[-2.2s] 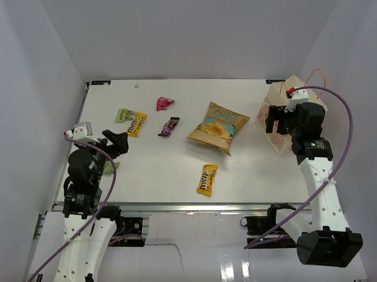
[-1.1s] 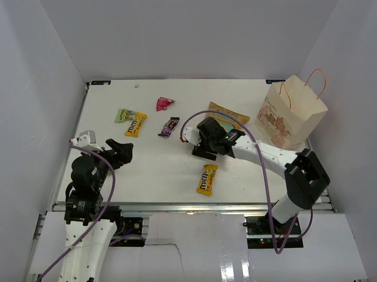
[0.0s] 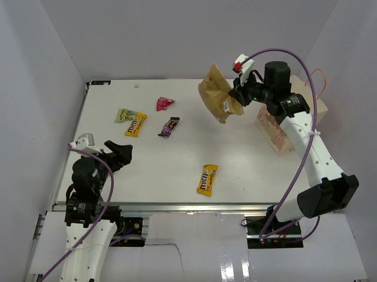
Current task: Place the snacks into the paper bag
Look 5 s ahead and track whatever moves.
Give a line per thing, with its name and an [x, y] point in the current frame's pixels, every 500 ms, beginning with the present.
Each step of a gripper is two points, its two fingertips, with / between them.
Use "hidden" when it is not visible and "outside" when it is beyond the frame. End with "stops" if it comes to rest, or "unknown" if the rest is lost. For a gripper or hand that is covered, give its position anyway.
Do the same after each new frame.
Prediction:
tan chips bag: [219, 95] [238, 79] [274, 49] [309, 41] [316, 63] [311, 81] [311, 96] [296, 116] [290, 122] stops
paper bag with orange handles: [290, 115] [290, 115] [290, 115] [290, 115] [290, 116] [289, 118] [292, 120] [292, 122] [291, 124] stops
robot's left gripper: [114, 152]/[130, 145] [114, 152]/[130, 145] [115, 153]/[131, 146] [115, 153]/[131, 146] [116, 153]/[132, 146] [116, 152]/[132, 146] [117, 152]/[133, 146] [118, 152]/[134, 146] [121, 153]/[137, 147] [128, 159]/[140, 149] [128, 161]/[139, 150]
robot's right gripper: [229, 93]/[229, 92] [243, 78]/[243, 78] [297, 35]/[297, 35] [345, 24]/[346, 24] [336, 57]/[337, 57] [331, 76]/[332, 76] [329, 90]/[329, 89] [314, 103]/[325, 102] [258, 90]/[273, 69] [213, 175]/[224, 161] [201, 172]/[217, 168]

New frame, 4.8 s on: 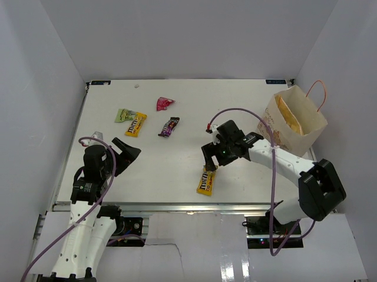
yellow M&M's packet: [207, 180] [205, 182] [202, 172] [208, 141] [276, 81] [294, 83] [295, 99] [299, 125] hidden hidden hidden
robot's left gripper: [128, 161]/[140, 150] [127, 162]/[139, 150] [128, 162]/[139, 151] [130, 160]/[142, 150] [133, 155]/[145, 147] [141, 144]/[153, 137] [146, 139]/[158, 133] [156, 132]/[169, 128] [169, 116]/[182, 116] [165, 122]/[174, 123] [170, 129]/[170, 129]
robot's right gripper: [206, 169]/[221, 162] [198, 176]/[215, 170] [204, 172]/[210, 169] [204, 150]/[205, 148] [281, 55]/[284, 52] [292, 77]/[294, 74] [287, 93]/[288, 90] [294, 98]/[298, 84] [270, 92]/[286, 74] [248, 109]/[258, 93] [224, 128]/[229, 110]

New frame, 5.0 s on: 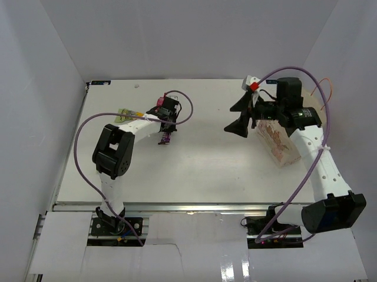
brown and purple M&M's packet: [167, 134] [178, 135] [186, 136] [191, 132] [229, 84] [267, 85] [293, 100] hidden hidden hidden hidden
yellow M&M's packet: [136, 125] [136, 125] [136, 125] hidden [136, 125] hidden hidden [136, 125] [135, 125] [144, 124] [165, 126]
robot's left gripper: [170, 129]/[170, 129] [186, 131]/[186, 131] [190, 128]/[190, 128] [187, 129]/[194, 123] [157, 109]/[171, 104] [148, 129]/[164, 127] [147, 130]/[163, 127] [133, 119]/[149, 115] [131, 125]/[142, 125] [143, 126]/[145, 126] [179, 129]/[180, 129]
robot's right gripper: [224, 128]/[229, 110] [192, 145]/[203, 139] [179, 140]/[190, 140] [185, 140]/[188, 139] [213, 101]/[215, 97] [293, 71]/[299, 67] [290, 107]/[306, 99] [277, 92]/[292, 80] [250, 107]/[259, 95] [217, 129]/[220, 115] [190, 144]/[193, 131]

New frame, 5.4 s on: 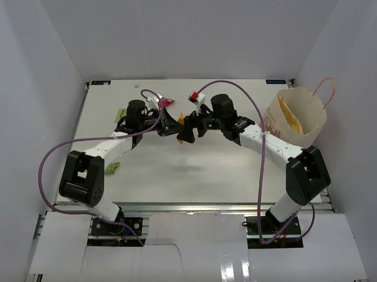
yellow M&M's packet: [181, 128] [184, 125] [188, 121] [212, 103] [281, 71] [306, 76] hidden hidden hidden hidden hidden
green snack packet: [108, 166] [108, 166] [108, 166] [108, 166] [108, 166] [108, 166] [108, 166] [108, 165] [125, 151] [156, 131] hidden
robot's left gripper: [185, 129]/[186, 129] [189, 126]/[190, 125] [185, 124]/[188, 121] [158, 105]/[166, 100] [146, 132]/[157, 127] [128, 145]/[142, 136] [103, 162]/[118, 151] [108, 168]/[115, 164] [121, 152]/[121, 152] [156, 131]/[156, 131] [173, 129]/[173, 129]
robot's right gripper: [177, 137]/[186, 126] [174, 137]/[186, 128] [180, 133]/[184, 130] [201, 118]/[205, 114] [285, 71]/[293, 67] [292, 111]/[305, 106] [284, 91]/[304, 79] [270, 94]/[285, 80] [231, 101]/[236, 79] [176, 155]/[179, 134] [167, 139]/[177, 121]

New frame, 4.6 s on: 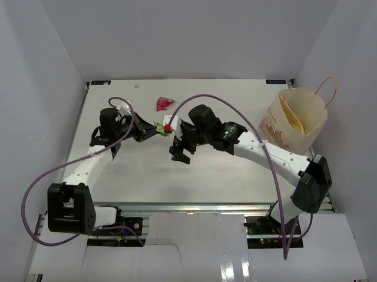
green snack packet: [161, 129] hidden hidden hidden [266, 71] [297, 100] [304, 121] [303, 124] [303, 124] hidden [303, 124]
red snack packet: [164, 103] [164, 103] [164, 103] [164, 103] [164, 103] [164, 103] [164, 103] hidden [164, 103] [171, 106] [181, 124]
robot's left gripper: [161, 130]/[161, 130] [174, 129]/[174, 129] [174, 128]/[174, 128] [170, 115]/[173, 108] [151, 116]/[158, 111] [149, 113]/[158, 109] [155, 107]/[165, 104] [160, 103]/[172, 105] [164, 103]/[166, 103] [170, 109]/[171, 110] [181, 134]/[181, 135]
robot's right gripper: [172, 157]/[176, 137] [168, 139]/[177, 121] [172, 133]/[175, 126] [178, 130]/[180, 124] [262, 69]/[268, 64] [295, 102]/[301, 99] [284, 107]/[304, 97] [276, 108]/[295, 98] [271, 105]/[289, 94] [261, 102]/[276, 86] [213, 133]/[212, 110]

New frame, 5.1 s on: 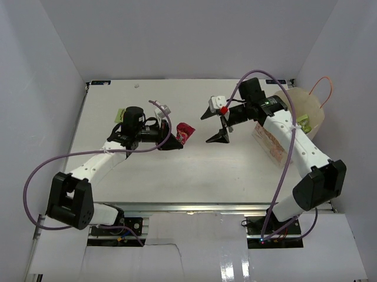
red snack packet: [184, 133] [184, 144] [194, 135] [275, 82] [295, 106] [297, 114] stops
green snack packet: [124, 115] [124, 115] [124, 115] hidden [124, 115] [124, 115] [125, 115] [137, 117] [182, 139] [188, 151] [191, 154]
robot's left gripper: [182, 145]/[183, 146] [184, 155]/[185, 156] [174, 136]/[184, 145] [147, 131]/[165, 131] [123, 134]/[140, 126] [116, 121]/[131, 114] [123, 117]/[133, 114] [134, 118]/[137, 118] [180, 143]/[181, 143] [188, 152]/[188, 152] [189, 153]/[190, 153]
robot's right gripper: [205, 141]/[201, 119] [185, 151]/[181, 143] [192, 141]/[191, 137] [286, 68]/[291, 66] [293, 104]/[305, 101] [281, 93]/[303, 82] [272, 98]/[291, 86] [258, 100]/[272, 83] [207, 148]/[198, 125] [198, 162]/[185, 144] [190, 152]/[189, 150]

